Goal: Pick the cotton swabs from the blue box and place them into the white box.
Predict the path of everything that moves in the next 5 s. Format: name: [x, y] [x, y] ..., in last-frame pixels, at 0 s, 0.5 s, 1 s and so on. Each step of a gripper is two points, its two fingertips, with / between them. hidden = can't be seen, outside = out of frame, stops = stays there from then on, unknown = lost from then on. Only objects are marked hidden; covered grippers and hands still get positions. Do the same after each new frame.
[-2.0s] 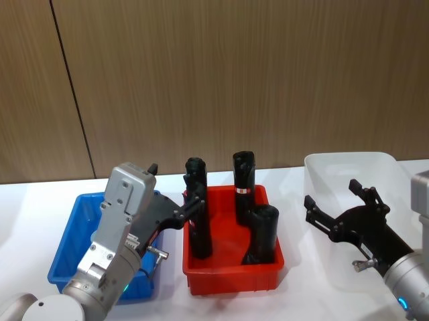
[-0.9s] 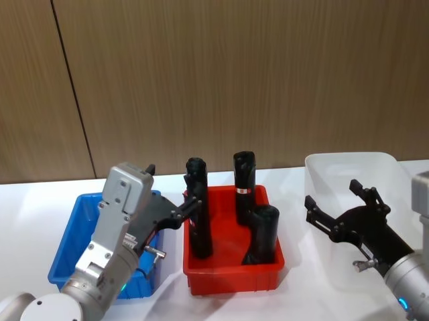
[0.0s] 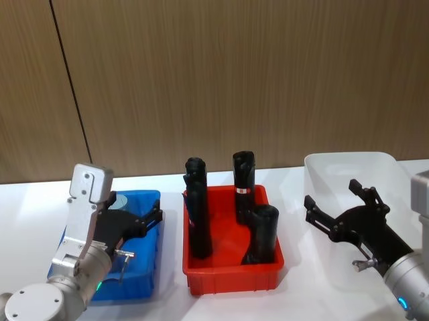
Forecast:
cotton swab jar with blue lid: hidden [109, 249] [109, 249] [109, 249] [109, 249] [109, 249] [109, 247] [117, 234] [136, 212] [158, 204] [180, 196]
robot's left gripper: [114, 199]/[155, 208] [99, 217]/[140, 221] [85, 231]/[125, 230] [80, 241]/[119, 238] [84, 245]/[123, 241] [88, 246]/[124, 243] [96, 243]/[122, 242] [102, 226]/[127, 228] [120, 200]/[145, 207] [144, 181]/[168, 193] [169, 177]/[190, 193]

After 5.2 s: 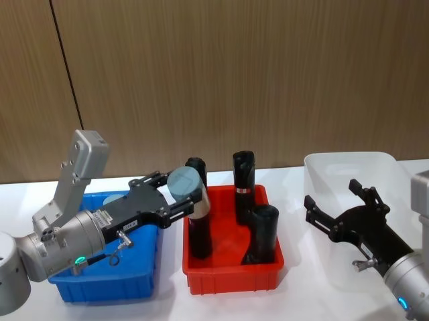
cotton swab jar with blue lid: [189, 193] [193, 201] [196, 208] [196, 210] [194, 211] stops
robot's left gripper: [178, 178]/[198, 195] [188, 183]/[205, 204] [185, 191]/[201, 212] [184, 194]/[200, 215] stops
robot's right gripper: [308, 198]/[351, 182] [308, 197]/[351, 182] [308, 197]/[351, 182] [306, 198]/[348, 181] [297, 204]/[337, 183] [275, 220]/[310, 191] [250, 235]/[280, 202] [229, 237]/[258, 201] [208, 238]/[236, 201] [192, 239]/[220, 200] [179, 239]/[207, 199]

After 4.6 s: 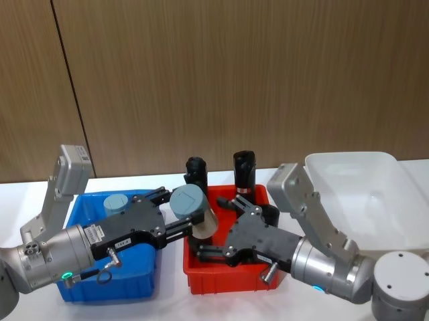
cotton swab jar with blue lid: [193, 211] [193, 212] [192, 213] [192, 213] [191, 214] [192, 215] [196, 214] [231, 193] [282, 165] [324, 153] [349, 171]
robot's right gripper: [189, 239]/[216, 200] [177, 238]/[205, 199] [170, 236]/[198, 196] [168, 237]/[196, 196] [173, 229]/[195, 197] [174, 223]/[193, 196] [178, 218]/[198, 191] [213, 195]/[233, 171] [269, 162]/[291, 142] [313, 147]/[336, 131] [336, 166]/[359, 154]

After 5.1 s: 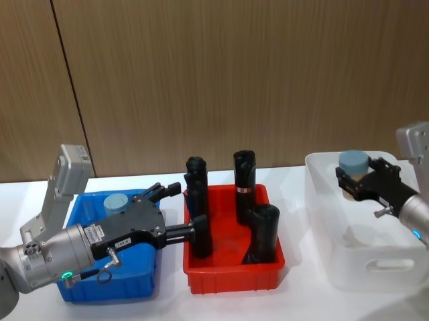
cotton swab jar with blue lid: [354, 175] [348, 224] [346, 243] [346, 243] [346, 243] [346, 243] [346, 243] [346, 243] [346, 243] hidden hidden
robot's left gripper: [179, 190]/[203, 221] [179, 190]/[203, 221] [179, 189]/[205, 219] [177, 186]/[208, 214] [172, 182]/[208, 207] [165, 177]/[205, 200] [156, 172]/[199, 192] stops
robot's right gripper: [339, 170]/[362, 159] [345, 183]/[379, 169] [340, 185]/[376, 170] [329, 189]/[366, 174] [318, 193]/[357, 178] [310, 197]/[352, 181] [308, 198]/[351, 182] [308, 197]/[351, 182] [306, 200]/[348, 183] [287, 215]/[324, 195] [269, 230]/[301, 209]

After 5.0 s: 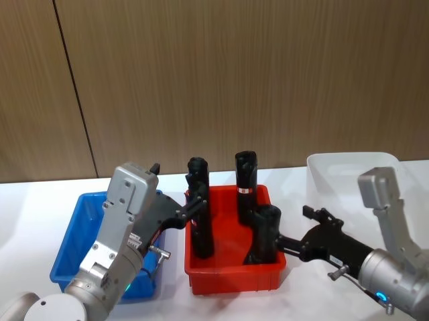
black garbage bag roll: [262, 237] [262, 237] [262, 237] [261, 233] [259, 227] [279, 192] [313, 161] [340, 161] [361, 174] [361, 195] [359, 209]
robot's right gripper: [269, 230]/[301, 209] [257, 234]/[286, 213] [249, 230]/[277, 211] [249, 220]/[265, 210] [250, 206]/[262, 197] [268, 165]/[279, 158] [311, 130]/[324, 123] [344, 130]/[358, 124] [357, 149]/[371, 143] [354, 164]/[379, 154] [350, 168]/[386, 156]

